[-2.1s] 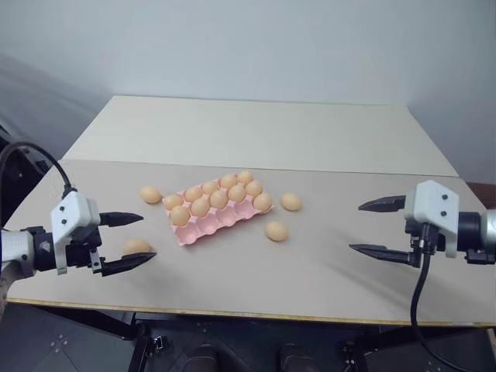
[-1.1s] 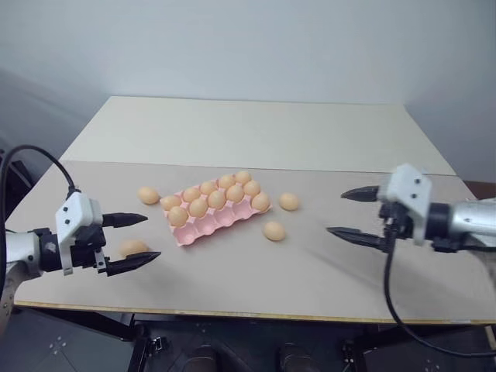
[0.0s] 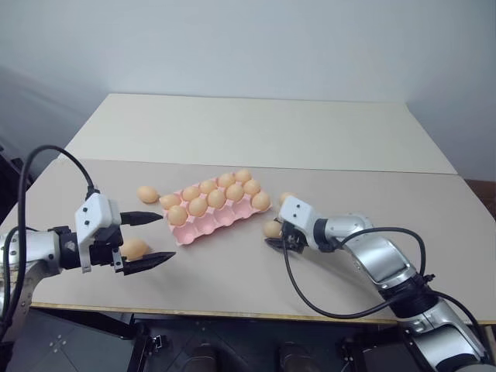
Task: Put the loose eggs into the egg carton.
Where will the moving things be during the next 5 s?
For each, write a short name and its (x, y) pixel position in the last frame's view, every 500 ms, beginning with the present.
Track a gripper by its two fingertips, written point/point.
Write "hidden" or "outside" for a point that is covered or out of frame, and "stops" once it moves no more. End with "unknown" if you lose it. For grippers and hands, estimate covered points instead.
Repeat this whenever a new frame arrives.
brown egg: (274, 229) (271, 221) (242, 194) (230, 194) (241, 207) stops
brown egg: (289, 201) (287, 200) hidden hidden hidden (284, 200) (284, 200) (284, 199) (284, 199) (267, 187) (226, 172)
left gripper: (164, 216)/(176, 253) (157, 219)/(171, 253) (138, 225)/(153, 257) (139, 222)/(155, 256) (150, 215)/(164, 250) (168, 210)/(181, 246) (178, 207)/(189, 244) (179, 208)/(191, 245) (179, 210)/(191, 247) (168, 214)/(182, 250) (146, 222)/(161, 256)
right gripper: (276, 219)/(264, 240) (275, 213)/(262, 230) (247, 187)/(233, 203) (232, 188)/(216, 205) (252, 178)/(233, 205) (290, 206)/(274, 235) (295, 203)/(278, 231) (290, 194)/(275, 216) (286, 192)/(276, 207) (269, 180)/(257, 193) (233, 164)/(215, 177)

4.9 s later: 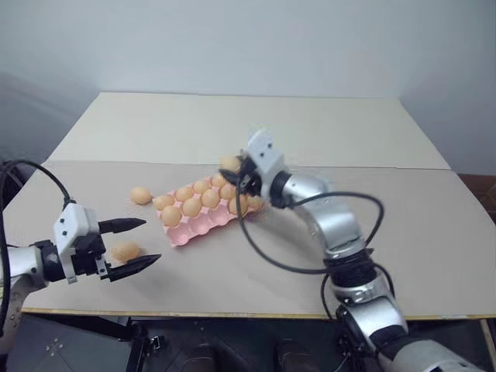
brown egg: (230, 165) (211, 199) (215, 214) (218, 216) (217, 216) (220, 216) stops
brown egg: (126, 251) (124, 253) (124, 253) (125, 253) (123, 253) (127, 251) (129, 249) (129, 249) (123, 242) (126, 231) (156, 224)
left gripper: (146, 222)/(162, 255) (143, 225)/(158, 259) (142, 224)/(158, 257) (141, 223)/(156, 257) (126, 230)/(143, 263) (123, 228)/(141, 260) (131, 228)/(145, 256) (142, 237)/(149, 258) (141, 235)/(145, 248) (146, 221)/(151, 235) (173, 214)/(177, 227)
right gripper: (236, 157)/(219, 170) (219, 190)/(201, 204) (210, 194)/(189, 217) (220, 189)/(202, 220) (272, 229)/(270, 269) (281, 228)/(279, 268) (289, 224)/(285, 262) (297, 218)/(288, 254) (300, 213)/(289, 248) (302, 211)/(289, 246) (304, 209)/(289, 245)

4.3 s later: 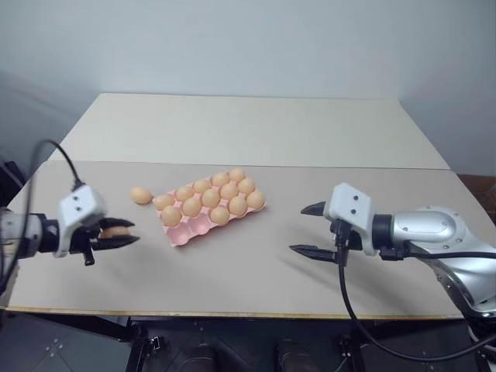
brown egg: (115, 234) (144, 227) (173, 220) (199, 217) (203, 222) stops
brown egg: (140, 195) (143, 194) (145, 194) (147, 193) (146, 193) (148, 193) (149, 193) (147, 193) (149, 192) (150, 193) (130, 198)
left gripper: (135, 224)/(140, 238) (162, 217)/(166, 230) (189, 209)/(192, 223) (211, 201)/(214, 220) (196, 190)/(202, 222) (143, 198)/(157, 230) (119, 198)/(139, 225) (126, 184)/(149, 204) (140, 185)/(162, 203) (147, 184)/(165, 200) (133, 186)/(149, 199)
right gripper: (301, 212)/(289, 246) (303, 210)/(289, 245) (305, 208)/(290, 244) (307, 207)/(290, 244) (306, 208)/(290, 246) (305, 209)/(291, 247) (305, 208)/(292, 245) (305, 205)/(291, 241) (310, 202)/(295, 237) (317, 199)/(300, 233) (319, 200)/(300, 233)

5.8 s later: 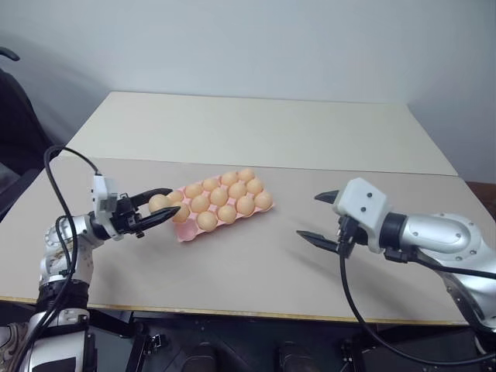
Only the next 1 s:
brown egg: (160, 205) (172, 211) (178, 219)
left gripper: (173, 190)/(181, 207) (185, 197)/(192, 216) (192, 205)/(197, 225)
right gripper: (314, 198)/(296, 231) (312, 204)/(296, 239) (310, 208)/(295, 246)

